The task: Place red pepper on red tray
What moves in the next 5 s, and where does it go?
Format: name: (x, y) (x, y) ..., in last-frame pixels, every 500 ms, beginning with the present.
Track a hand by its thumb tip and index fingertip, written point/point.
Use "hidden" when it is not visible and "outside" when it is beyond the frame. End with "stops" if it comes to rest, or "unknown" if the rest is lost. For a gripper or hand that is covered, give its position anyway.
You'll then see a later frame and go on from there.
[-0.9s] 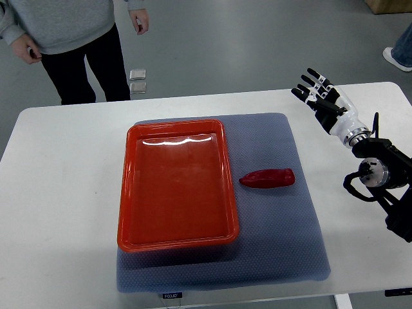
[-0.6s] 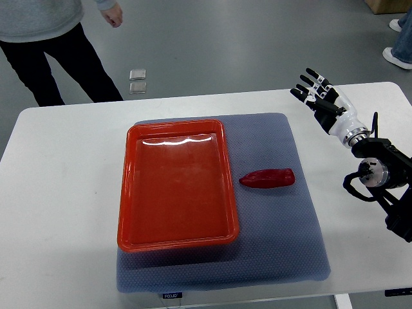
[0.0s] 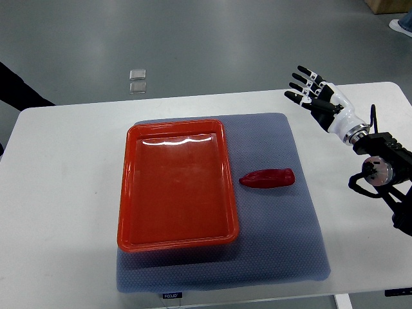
red pepper: (268, 178) (268, 178) (268, 178) (268, 178) (268, 178) (268, 178) (268, 180) (268, 177) (250, 153) (200, 163) (156, 191)
white and black robot hand: (286, 94)/(290, 84) (277, 108)/(278, 89) (281, 152)/(256, 117) (282, 186)/(248, 156) (282, 190)/(250, 167) (288, 189)/(259, 165) (285, 183)/(266, 169) (285, 179)/(268, 165) (267, 156)/(251, 142) (218, 164)/(200, 149) (174, 189)/(154, 177)

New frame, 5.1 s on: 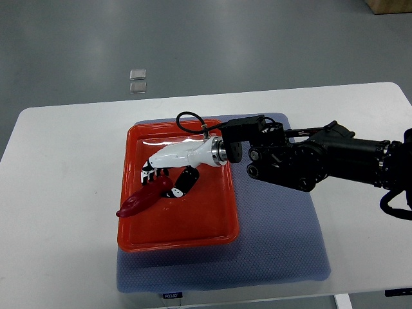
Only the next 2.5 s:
red pepper: (145, 197) (149, 199) (153, 202) stops
white and black robot hand: (164, 194)/(144, 183) (183, 165)/(160, 142) (212, 128)/(191, 96) (268, 76)/(268, 46) (278, 78)/(282, 60) (288, 79)/(296, 73)

